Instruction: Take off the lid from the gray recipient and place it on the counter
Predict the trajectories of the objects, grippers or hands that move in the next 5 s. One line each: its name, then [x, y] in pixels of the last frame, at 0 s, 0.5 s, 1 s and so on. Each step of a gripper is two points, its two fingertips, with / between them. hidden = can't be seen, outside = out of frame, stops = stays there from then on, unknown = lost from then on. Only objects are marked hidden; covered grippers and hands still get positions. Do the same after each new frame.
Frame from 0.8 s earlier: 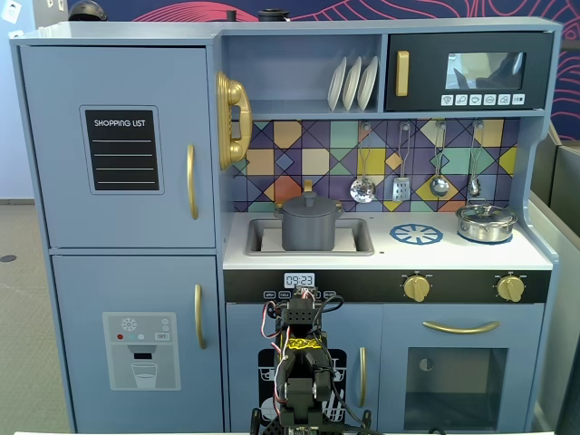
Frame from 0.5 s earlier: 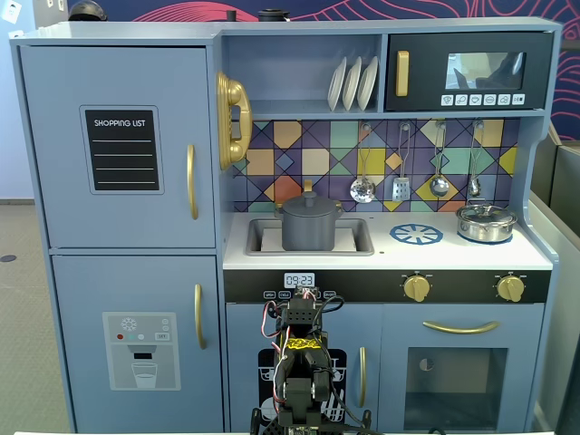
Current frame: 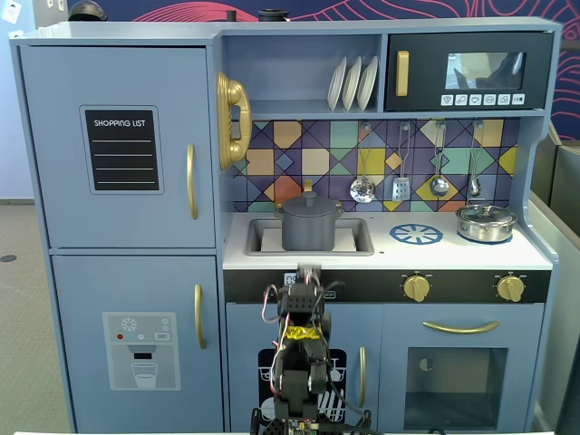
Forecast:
gray pot lid: [309, 205] [309, 205] [309, 205] [309, 205] [309, 205] [309, 205] [319, 197] [330, 190] [374, 207] [397, 223] [401, 234]
black robot gripper: [304, 292]/[312, 292] [296, 209]/[305, 209] [301, 194]/[322, 194] [303, 195]/[322, 195] [304, 196]/[320, 196] [304, 197]/[315, 197] [314, 189]/[325, 189] [324, 181]/[335, 182] [369, 197]/[379, 198] [392, 212]/[402, 214] [396, 223]/[406, 226]

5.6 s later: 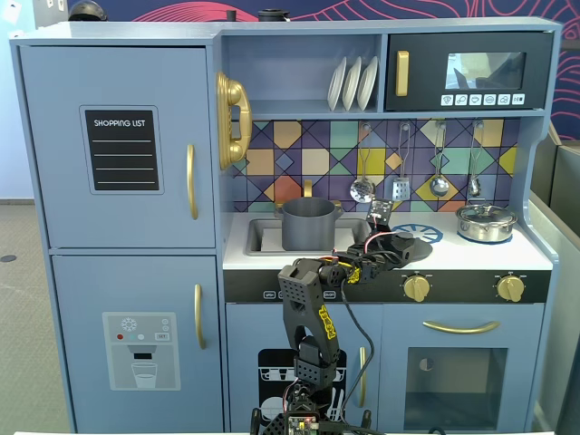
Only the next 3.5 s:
black robot gripper: [401, 237]/[411, 239] [397, 236]/[411, 241] [394, 233]/[415, 239] [384, 218]/[403, 222] [329, 228]/[340, 230] [302, 296]/[310, 297] [301, 313]/[308, 313] [303, 314]/[310, 314]

